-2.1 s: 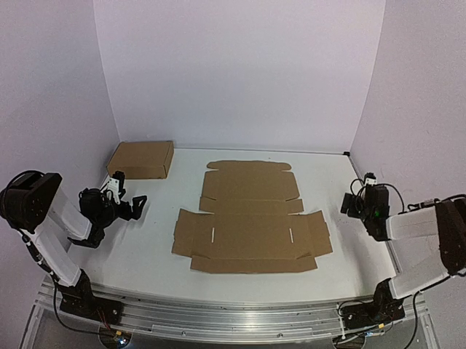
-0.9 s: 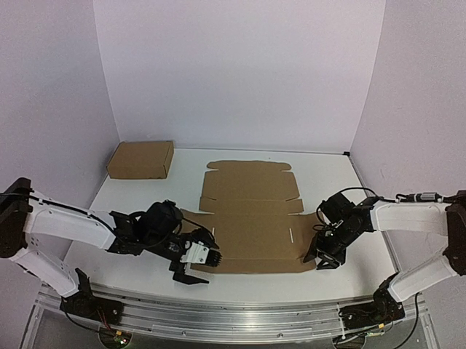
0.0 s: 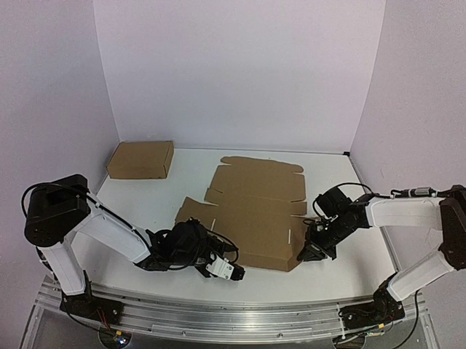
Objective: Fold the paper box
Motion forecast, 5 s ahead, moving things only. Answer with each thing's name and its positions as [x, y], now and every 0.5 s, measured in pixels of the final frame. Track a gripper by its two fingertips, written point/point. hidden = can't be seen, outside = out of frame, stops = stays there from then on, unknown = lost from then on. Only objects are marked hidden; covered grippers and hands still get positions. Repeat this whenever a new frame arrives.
unfolded brown cardboard box: [253, 217] [255, 216] [247, 206] [247, 210] [247, 215] [247, 217] [250, 219] [253, 221] [256, 223] [254, 224] [252, 225]
robot's left gripper: [237, 249]/[231, 264] [236, 252]/[236, 253] [233, 239]/[233, 240] [226, 250]/[226, 250] [226, 250]/[226, 250] [225, 227]/[222, 245] [184, 247]/[183, 255] [190, 239]/[190, 252] [196, 230]/[195, 245] [196, 221]/[195, 237] [196, 234]/[194, 246]
robot's right gripper: [298, 259]/[298, 259] [296, 257]/[296, 257] [302, 229]/[314, 234] [291, 259]/[299, 254] [265, 253]/[269, 250] [265, 255]/[265, 255] [265, 257]/[265, 257] [265, 260]/[265, 260] [263, 260]/[263, 259] [263, 262]/[264, 262] [266, 267]/[267, 267]

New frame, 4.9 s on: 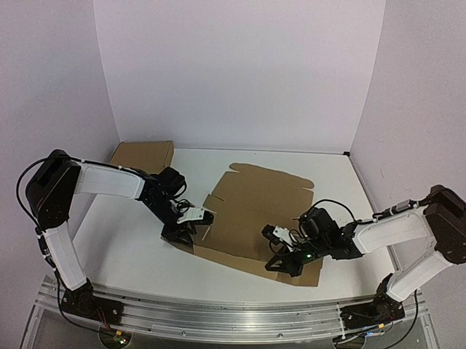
unfolded brown cardboard box: [251, 225] [255, 225] [253, 225] [253, 225] [249, 226] [241, 231] [234, 221] [234, 219] [231, 214] [231, 214] [235, 215]
robot's left gripper: [196, 234]/[193, 246] [202, 219]/[201, 235] [190, 210]/[188, 225] [200, 232]/[194, 252] [203, 243]/[201, 249] [198, 256]/[198, 257] [201, 256]/[201, 256] [202, 254]/[202, 255] [198, 223]/[198, 235] [196, 247]/[196, 248] [199, 246]/[199, 247]
robot's right gripper: [266, 267]/[266, 267] [266, 267]/[266, 267] [265, 266]/[265, 266] [265, 266]/[266, 266] [265, 268]/[265, 267] [263, 272]/[264, 271] [268, 248]/[275, 244] [262, 251]/[262, 251] [257, 250]/[257, 250] [256, 250]/[256, 250] [263, 245]/[263, 245]

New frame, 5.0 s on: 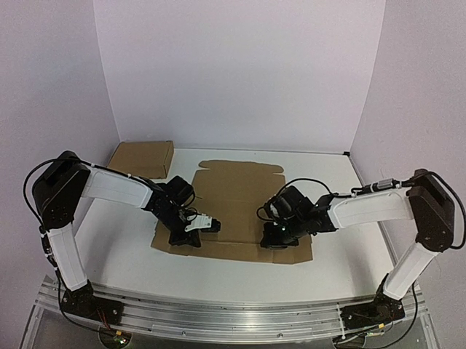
robot's left gripper: [199, 246]/[199, 247] [199, 246]/[199, 246] [200, 246]/[200, 246] [200, 246]/[200, 247] [206, 238]/[207, 243] [184, 198]/[193, 199] [177, 191]/[183, 192] [193, 208]/[197, 210] [202, 208]/[205, 210] stops
robot's right gripper: [262, 245]/[262, 245] [268, 248]/[268, 248] [281, 181]/[299, 188] [277, 202]/[284, 205] [278, 205]/[278, 205] [279, 205]/[280, 205] [281, 207]/[281, 207] [280, 207]/[280, 207] [275, 208]/[276, 208] [269, 205]/[285, 209] [299, 200]/[302, 201]

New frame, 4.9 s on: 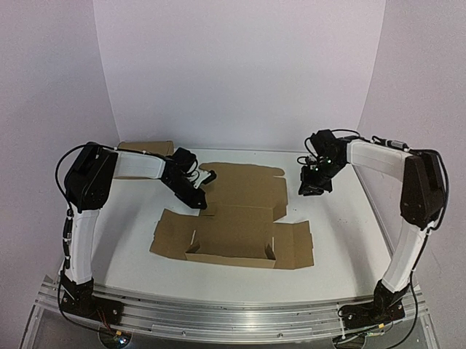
robot's left gripper: [203, 208]/[205, 209] [203, 208]/[205, 209] [203, 208]/[205, 209] [203, 209]/[205, 210] [202, 209]/[204, 210] [200, 195]/[205, 197] [182, 179]/[192, 182] [187, 187]/[196, 191] [179, 182]/[192, 183] [182, 187]/[194, 186] [184, 189]/[196, 189]
robot's right gripper: [299, 194]/[303, 195] [275, 215]/[276, 216] [265, 216]/[266, 217] [266, 213]/[267, 214] [268, 215]/[270, 215] [271, 203]/[274, 203] [291, 194]/[308, 200] [301, 235]/[319, 240] [285, 190]/[301, 195] [281, 192]/[294, 195] [271, 194]/[282, 195]

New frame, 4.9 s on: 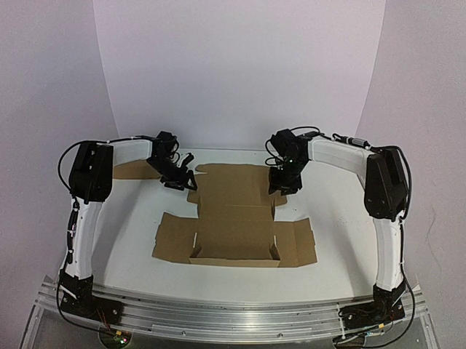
unfolded brown cardboard box: [236, 220] [236, 220] [239, 222] [243, 217] [241, 216] [242, 211] [229, 214] [223, 220] [222, 216] [223, 206] [224, 206]
robot's left gripper: [184, 189]/[196, 189] [184, 188]/[196, 188] [182, 161]/[197, 162] [182, 158]/[197, 159] [190, 189]/[202, 182] [203, 182]/[204, 181] [198, 181]/[198, 181] [193, 188]/[193, 189] [193, 183]/[193, 184] [186, 160]/[193, 170] [189, 169]/[195, 176]
robot's right gripper: [271, 193]/[282, 194] [271, 206]/[275, 207] [281, 207]/[281, 207] [287, 201]/[287, 201] [286, 198]/[286, 198] [285, 202]/[285, 202] [277, 202]/[293, 201] [285, 196]/[300, 192] [286, 201]/[289, 201] [284, 189]/[284, 189] [277, 187]/[277, 187]

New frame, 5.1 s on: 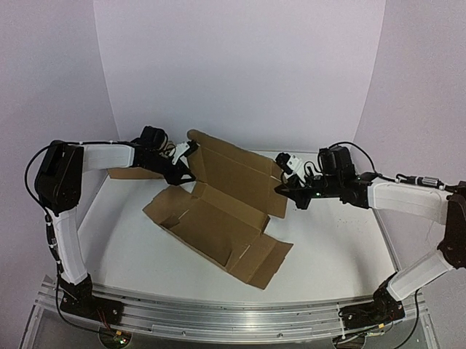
unfolded brown cardboard box: [224, 208] [224, 206] [221, 205] [220, 207] [224, 211] [219, 218] [226, 232] [237, 239] stops
robot's left gripper: [190, 173]/[195, 179] [188, 180]/[194, 187] [195, 170]/[201, 179] [192, 185]/[195, 189] [188, 199]/[188, 199] [184, 203]/[184, 203] [185, 217]/[186, 217] [193, 230]/[193, 230] stops
robot's right gripper: [276, 189]/[276, 189] [277, 184]/[277, 184] [275, 183]/[275, 183] [274, 183]/[274, 183] [278, 175]/[278, 175] [276, 180]/[276, 180] [277, 196]/[283, 207] [282, 200]/[292, 215] [298, 220]/[312, 233] [286, 231]/[300, 233] [283, 241]/[292, 241]

